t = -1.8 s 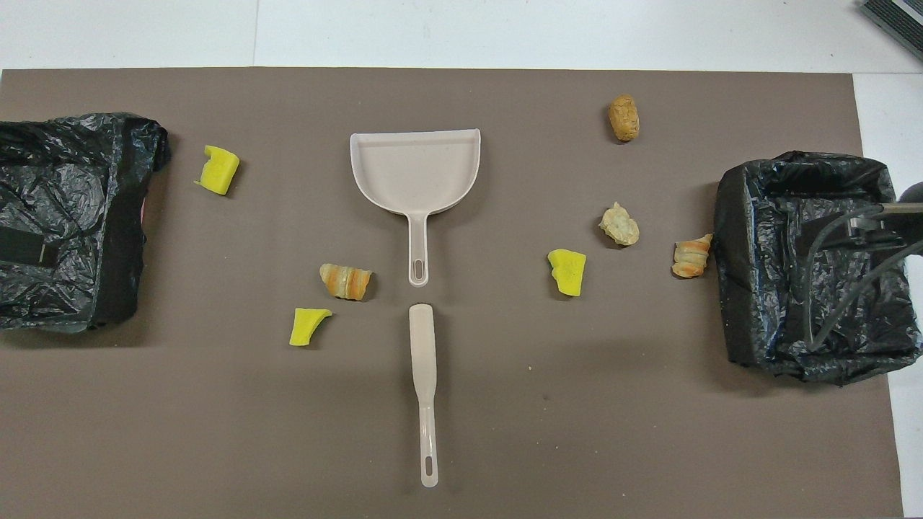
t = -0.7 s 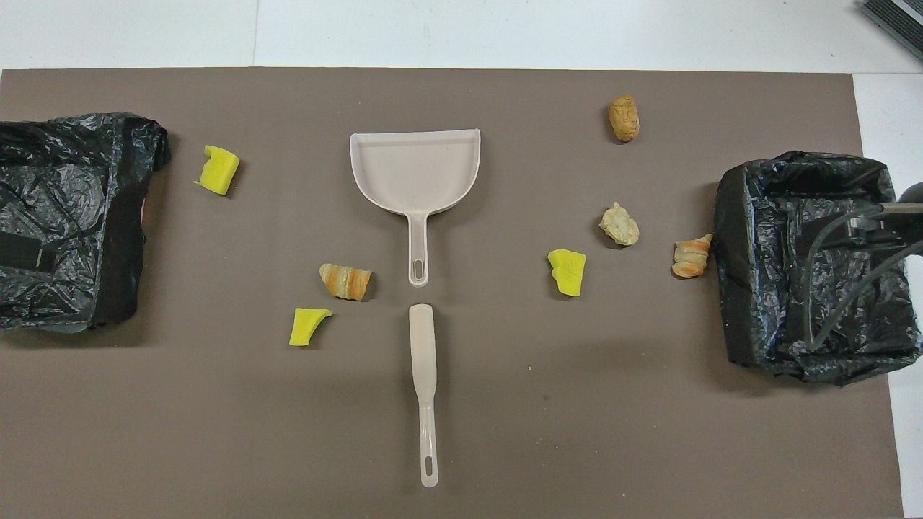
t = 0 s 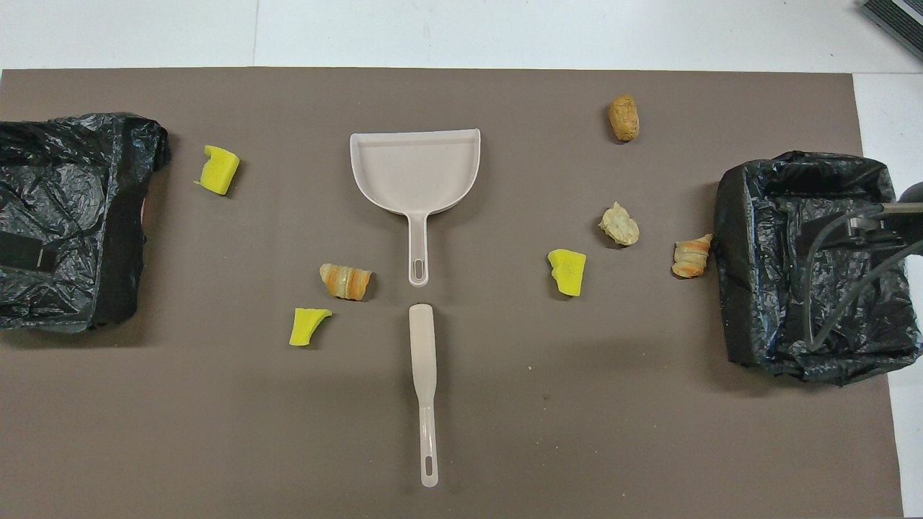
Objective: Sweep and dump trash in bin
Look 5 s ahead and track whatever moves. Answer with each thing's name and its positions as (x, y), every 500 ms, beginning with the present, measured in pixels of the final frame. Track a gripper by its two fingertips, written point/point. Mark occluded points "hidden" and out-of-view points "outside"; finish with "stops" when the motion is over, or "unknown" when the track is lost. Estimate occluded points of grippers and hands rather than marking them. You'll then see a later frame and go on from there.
robot's left gripper: (39, 259)/outside (45, 262)/outside (50, 266)/outside (64, 275)/outside (158, 297)/(74, 284) (315, 326)/(239, 316) (379, 364)/(310, 355) (417, 390)/(354, 381) (446, 402)/(387, 397) (448, 419)/(392, 413) (453, 430)/(399, 425)
robot's right gripper: (877, 248)/(800, 245) (877, 248)/(800, 245) (879, 248)/(802, 245) (887, 249)/(810, 245) (875, 265)/(799, 263) (793, 246)/(723, 246) (656, 217)/(598, 214) (559, 213)/(504, 206) (503, 227)/(450, 221) (467, 235)/(415, 231) (450, 242)/(400, 241)

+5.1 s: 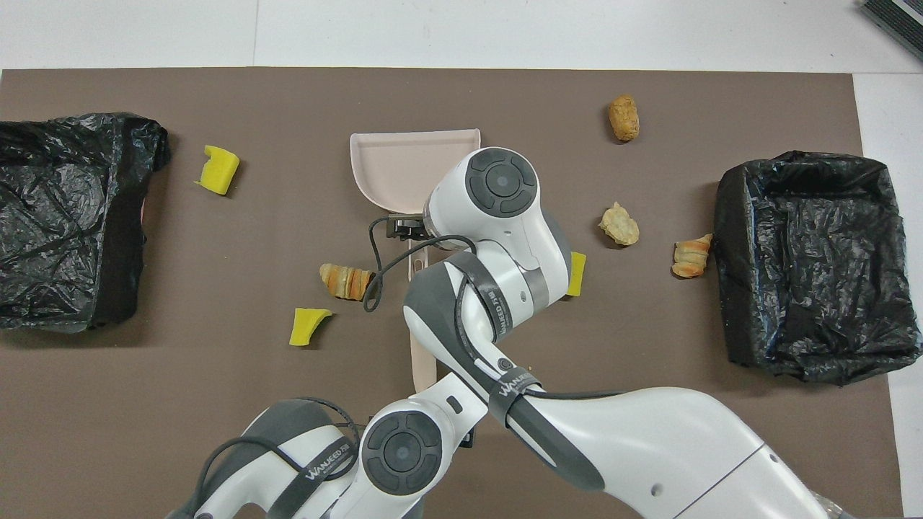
beige dustpan: (415, 187) (414, 186) (457, 165) (475, 161) (494, 218) (495, 253) (486, 280) (496, 308) (499, 311) (494, 308) (488, 309)
beige hand brush: (424, 394) (424, 394) (424, 394) (427, 394) (381, 356) (318, 312) (219, 243) (130, 175) (127, 170) (173, 193) (252, 244)
yellow sponge piece: (218, 170) (218, 170) (218, 170) (218, 170) (218, 170) (218, 170) (218, 170) (218, 170) (218, 170) (224, 173) (297, 222)
striped croissant piece: (346, 281) (346, 281) (346, 281) (346, 281) (346, 281) (346, 281) (346, 281) (346, 281) (346, 281) (346, 281) (371, 301)
robot's left gripper: (453, 431)/(398, 425) (447, 437)/(406, 432) (438, 439)/(409, 435) (432, 436)/(416, 434) (401, 412)/(383, 411) (278, 334)/(260, 335) (173, 264)/(155, 263) (122, 218)/(104, 216) (146, 227)/(129, 225) (186, 256)/(171, 250) (256, 309)/(243, 302)
robot's right gripper: (445, 243)/(402, 243) (430, 243)/(413, 244) (472, 219)/(454, 218) (553, 229)/(534, 233) (579, 267)/(565, 279) (569, 294)/(559, 310) (567, 296)/(563, 314) (578, 305)/(576, 324) (573, 303)/(571, 321) (567, 307)/(566, 325) (562, 310)/(560, 328)

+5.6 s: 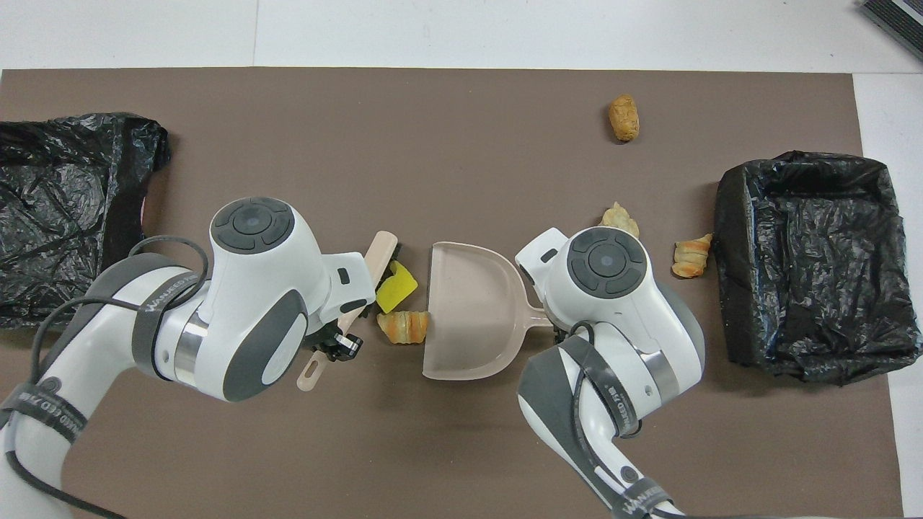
beige dustpan: (482, 311) (482, 311) (481, 312) (479, 313) (461, 323) (456, 324) (453, 321) (468, 305) (495, 295) (558, 286) (666, 276)
beige hand brush: (350, 308) (333, 313) (291, 343) (255, 369) (293, 347) (340, 343) (398, 361) (398, 366) (393, 382) (412, 417) (424, 444)
yellow sponge piece: (395, 287) (391, 277) (391, 277) (391, 277) (391, 277) (388, 284) (448, 285) (472, 269) (495, 257) (554, 243) (656, 233)
yellow and green sponge piece: hidden hidden hidden (309, 325) (323, 316) (360, 309) (427, 306) (437, 300) (458, 295) (522, 288) (626, 279)
striped croissant piece: (404, 327) (404, 327) (404, 327) (403, 328) (383, 336) (379, 340) (444, 335) (470, 321) (498, 310) (562, 298) (667, 288)
robot's left gripper: (332, 350)/(317, 344) (337, 358)/(319, 358) (284, 382)/(266, 386) (271, 412)/(254, 417) (312, 384)/(296, 388) (391, 401)/(375, 401) (412, 408)/(396, 406) (411, 409)/(393, 411) (403, 419)/(387, 421) (422, 467)/(405, 469) (435, 505)/(418, 507)
robot's right gripper: (561, 309)/(560, 327) (560, 308)/(559, 326) (560, 309)/(559, 327) (558, 313)/(557, 331) (542, 322)/(540, 339) (533, 324)/(531, 342) (531, 324)/(529, 341) (544, 304)/(542, 322) (573, 293)/(572, 311) (645, 264)/(648, 283) (744, 239)/(749, 259)

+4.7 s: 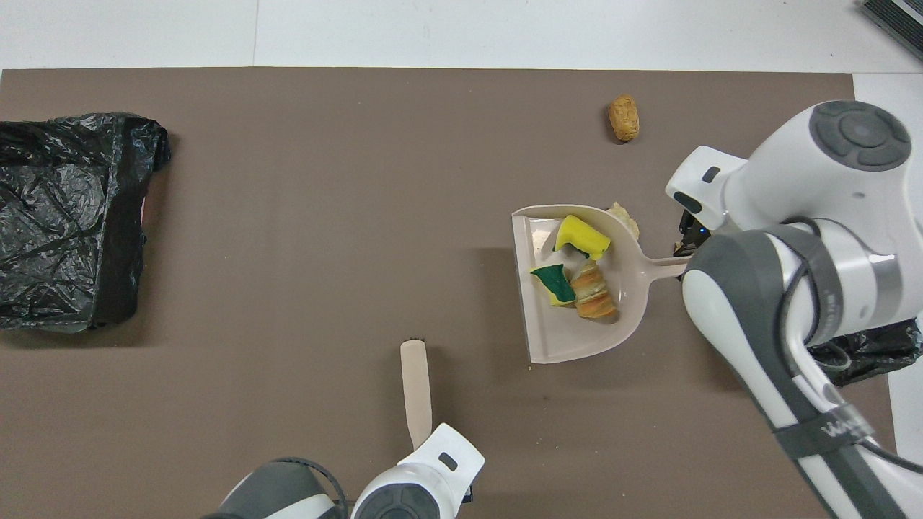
beige dustpan: (588, 281) (727, 275) (821, 264) (867, 248) (866, 247) (886, 229) (889, 230) (876, 244) (868, 245) (830, 230) (727, 204)
beige hand brush: (423, 432) (423, 451) stops
yellow sponge piece: (583, 236) (716, 231) (805, 222) (846, 207) (830, 211) (837, 209) (819, 220) (784, 228) (777, 213) (787, 198) hidden
yellow and green sponge piece: (552, 284) (685, 277) (769, 265) (802, 247) (771, 246) (773, 248) (774, 250) (769, 251) (767, 251) (767, 251) hidden
striped croissant piece: (593, 293) (725, 286) (810, 276) (845, 261) (799, 268) stops
robot's left gripper: (434, 485)/(417, 486) (434, 510)/(418, 512) (436, 508)/(419, 510) (434, 506)/(418, 507) (439, 493)/(408, 495) (444, 416)/(387, 416) (384, 332)/(321, 325) (304, 290)/(232, 283) (256, 267)/(182, 261) (220, 261)/(144, 256) (93, 262)/(3, 251)
robot's right gripper: (684, 254)/(688, 274) (809, 243)/(815, 263) outside outside outside outside outside outside outside outside (824, 251)/(810, 270)

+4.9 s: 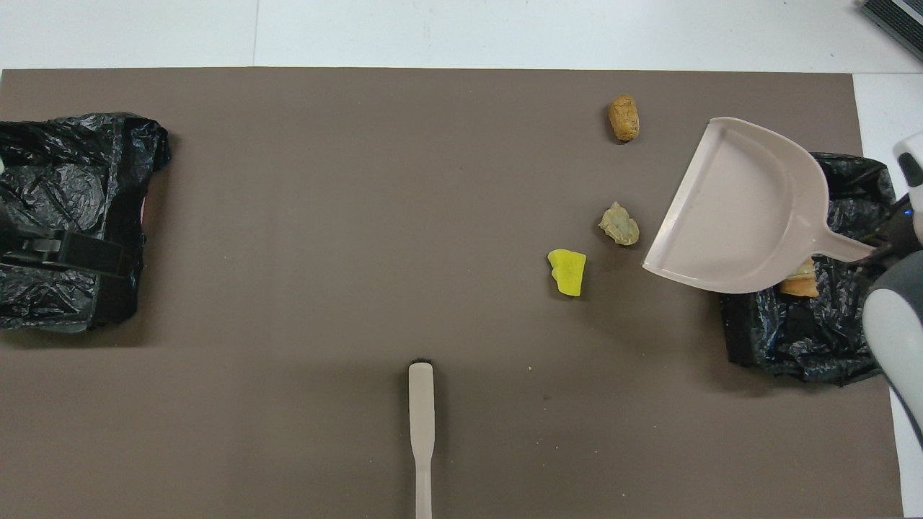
beige dustpan: (751, 211) (671, 196) (556, 193) (451, 191) (431, 189) stops
robot's left gripper: (122, 264)/(40, 257) (82, 264)/outside (50, 253)/outside (56, 243)/outside (59, 238)/outside (59, 238)/outside (66, 232)/outside (81, 233)/outside (169, 203)/(87, 188) (316, 199)/(248, 184) (405, 211)/(346, 200)
robot's right gripper: (874, 242)/(865, 264) (710, 266)/(692, 277) (562, 263)/(543, 267) (442, 259)/(425, 257) (449, 245)/(403, 239) (468, 268)/(410, 262) (512, 335)/(448, 333) (498, 402)/(434, 407) (464, 442)/(405, 447) (456, 492)/(401, 492) (447, 492)/(413, 492)

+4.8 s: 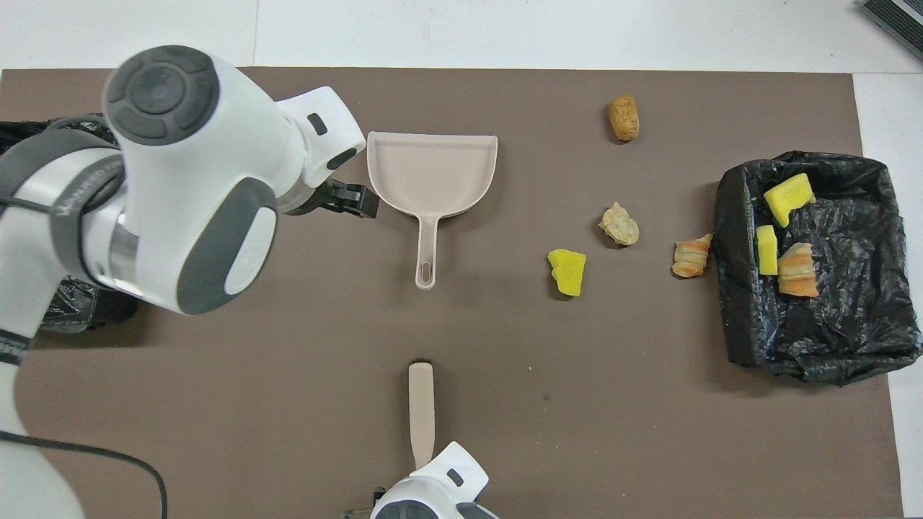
beige dustpan: (431, 189) (431, 189) (431, 189) (431, 189) (430, 183) (429, 179) (425, 205) (422, 242) (423, 262) stops
beige hand brush: (423, 451) (430, 453) (470, 433) (521, 393) (622, 317) (708, 274) (705, 271) (651, 264) (649, 223) (669, 171) (669, 133)
small croissant piece: (692, 257) (692, 257) (692, 257) (692, 257) hidden (692, 257) (688, 257) (635, 258) (615, 258) stops
pale bread chunk: (619, 225) (619, 225) (619, 225) (619, 225) (619, 225) (619, 225) (619, 225) (602, 222) stops
robot's left gripper: (374, 205)/(311, 193) (415, 211)/(359, 202) (444, 233)/(392, 225) (441, 236)/(401, 229) (429, 234)/(412, 231) (409, 231)/(391, 224) (378, 255)/(365, 241) (362, 274)/(353, 257) (361, 292)/(354, 275) stops
robot's right gripper: (457, 493)/(403, 492) (438, 491)/(422, 491) (473, 471)/(458, 468) (534, 420)/(518, 415) (628, 343)/(612, 341) (725, 306)/(708, 307) (720, 302)/(704, 305) (646, 303)/(631, 303) (666, 251)/(650, 254) (691, 198)/(676, 205) (684, 162)/(670, 169)

